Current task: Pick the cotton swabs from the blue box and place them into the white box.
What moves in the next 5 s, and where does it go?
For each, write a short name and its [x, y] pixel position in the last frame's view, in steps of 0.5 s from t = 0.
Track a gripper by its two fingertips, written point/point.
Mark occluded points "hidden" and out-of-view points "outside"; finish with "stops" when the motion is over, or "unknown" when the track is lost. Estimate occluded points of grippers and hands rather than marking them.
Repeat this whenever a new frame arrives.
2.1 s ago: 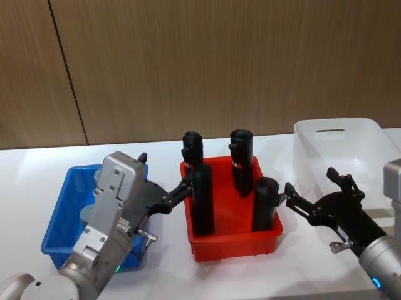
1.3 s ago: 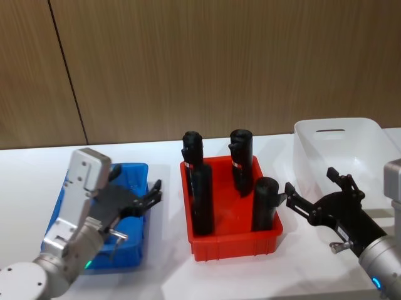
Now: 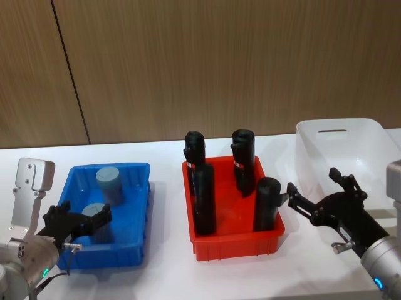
cotton swab jar with blue lid: [97, 225] [97, 225] [97, 225] [97, 223] [100, 215] [112, 193] [131, 178] [154, 180] [180, 191] [198, 203] [207, 209]
robot's left gripper: [67, 209]/[104, 213] [70, 216]/[106, 219] [73, 218]/[108, 222] [82, 217]/[105, 220] [86, 207]/[108, 211] [97, 181]/[119, 188] [117, 166]/[137, 177] [143, 164]/[160, 179] [172, 173]/[184, 191] [195, 184]/[202, 206] [203, 189]/[209, 211]

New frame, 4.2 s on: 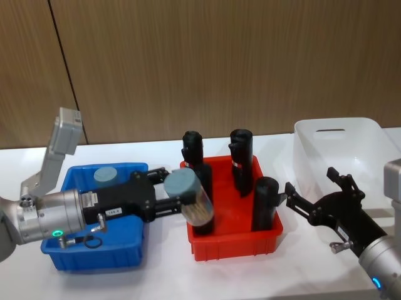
cotton swab jar with blue lid: [189, 197] [204, 207] [209, 210] stops
robot's left gripper: [182, 178]/[193, 197] [200, 187]/[206, 209] [205, 189]/[210, 212] stops
robot's right gripper: [288, 185]/[328, 170] [288, 185]/[328, 170] [281, 195]/[318, 176] [281, 208]/[312, 184] [270, 219]/[296, 190] [250, 229]/[272, 194] [232, 238]/[252, 201] [216, 243]/[236, 205] [204, 241]/[225, 203] [200, 233]/[218, 202] [200, 229]/[215, 202]

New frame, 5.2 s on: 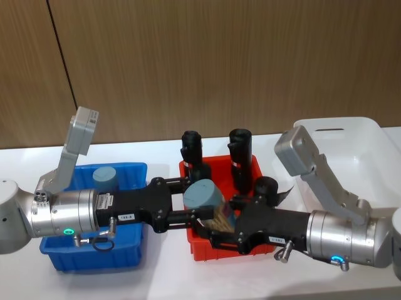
cotton swab jar with blue lid: [210, 209] [210, 209] [211, 209] [227, 199] [269, 178] [311, 160] [339, 156] [344, 182] [351, 186] stops
robot's left gripper: [206, 190]/[211, 213] [206, 191]/[211, 214] [204, 186]/[211, 220] [204, 186]/[211, 220] [204, 186]/[211, 220] [204, 186]/[211, 220] [204, 186]/[211, 220] [204, 186]/[211, 220] [205, 185]/[214, 219] [203, 184]/[220, 216] [199, 181]/[221, 211]
robot's right gripper: [200, 229]/[214, 203] [200, 230]/[214, 205] [199, 230]/[213, 205] [212, 219]/[227, 196] [255, 194]/[272, 175] [296, 172]/[316, 159] [327, 161]/[348, 153] [338, 164]/[366, 157] [335, 165]/[368, 157] [319, 172]/[353, 162] [304, 179]/[339, 166]

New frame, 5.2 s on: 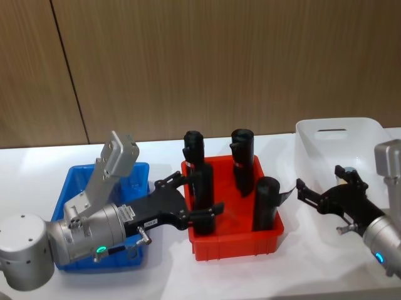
robot's left gripper: [196, 179]/[220, 209] [187, 175]/[216, 202] [176, 170]/[209, 195] [162, 165]/[199, 187] [147, 160]/[187, 179] stops
robot's right gripper: [298, 181]/[335, 168] [289, 184]/[329, 170] [288, 185]/[329, 170] [288, 185]/[329, 170] [288, 185]/[328, 170] [288, 185]/[328, 170] [277, 195]/[314, 177] [265, 203]/[299, 183] [258, 207]/[290, 187] [255, 204]/[287, 185] [249, 199]/[278, 181]

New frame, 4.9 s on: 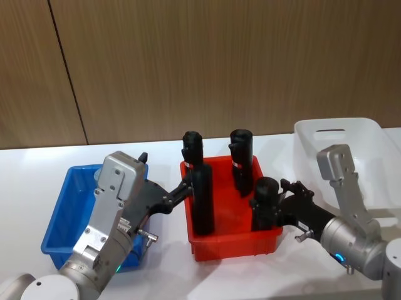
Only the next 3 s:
black folded umbrella: [265, 207] [265, 207] [262, 193] [279, 163] [313, 147] [343, 161] [372, 175]
robot's right gripper: [250, 200]/[281, 182] [247, 194]/[267, 182] [244, 180]/[261, 170] [262, 141]/[281, 130] [313, 109]/[334, 100] [350, 113]/[371, 106] [365, 136]/[386, 129]

